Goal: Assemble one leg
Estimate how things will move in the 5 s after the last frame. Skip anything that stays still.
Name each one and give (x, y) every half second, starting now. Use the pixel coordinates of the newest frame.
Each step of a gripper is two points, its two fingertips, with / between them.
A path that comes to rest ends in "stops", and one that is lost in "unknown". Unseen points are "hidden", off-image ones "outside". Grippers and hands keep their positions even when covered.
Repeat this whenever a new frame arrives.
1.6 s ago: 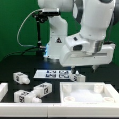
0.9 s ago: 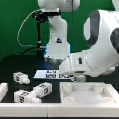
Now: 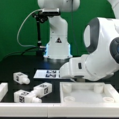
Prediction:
white table leg with tags: (78, 78) (79, 72) (82, 70) (92, 65) (105, 59) (110, 65) (109, 72) (109, 79) (110, 84) (109, 86) (108, 87)
gripper: (74, 78)/(84, 78) (79, 72)/(86, 72) (76, 69)/(84, 69) (92, 60)/(101, 60) (99, 56)/(108, 55) (106, 60)/(116, 59) (101, 66)/(111, 66) (102, 74)/(112, 74) (106, 78)/(115, 78) (104, 82)/(114, 82) (104, 82)/(113, 82)

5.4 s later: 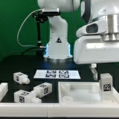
white table leg with tags: (106, 87) (106, 87) (108, 87) (108, 87) (109, 87) (108, 87) (107, 87) (109, 87) stops
gripper: (100, 79)/outside (97, 81)/outside (102, 81)/(116, 80) (104, 80)/(115, 81) (106, 80)/(113, 82) (102, 80)/outside (99, 82)/outside (102, 84)/(118, 83) (104, 83)/(114, 84) (104, 83)/(109, 85) (100, 81)/(117, 84)

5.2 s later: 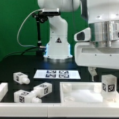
gripper: (98, 82)/(118, 84) (98, 84)/outside (102, 83)/(117, 84) (104, 83)/(112, 85) (107, 83)/(111, 86) (104, 80)/outside (96, 84)/outside (100, 85)/(115, 85) (105, 85)/(115, 86) (109, 85)/(113, 87) (101, 86)/outside

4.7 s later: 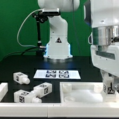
white table leg with tags: (110, 90) (110, 90) (110, 90) (110, 90) (109, 90) (109, 90) (109, 90) (108, 90) (106, 90) (107, 90) (108, 90)
gripper: (108, 84)/(114, 88) (100, 87)/outside (100, 87)/outside (106, 87)/(116, 88) (109, 87)/(117, 89) (109, 87)/(115, 91) (99, 84)/outside (96, 86)/(118, 85) (100, 88)/(110, 88) (104, 87)/(114, 89) (107, 87)/(113, 90)

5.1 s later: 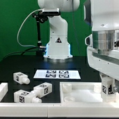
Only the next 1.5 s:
gripper: (108, 87)/(113, 90) (110, 87)/(112, 90) (112, 87)/(111, 91) (118, 68)/outside

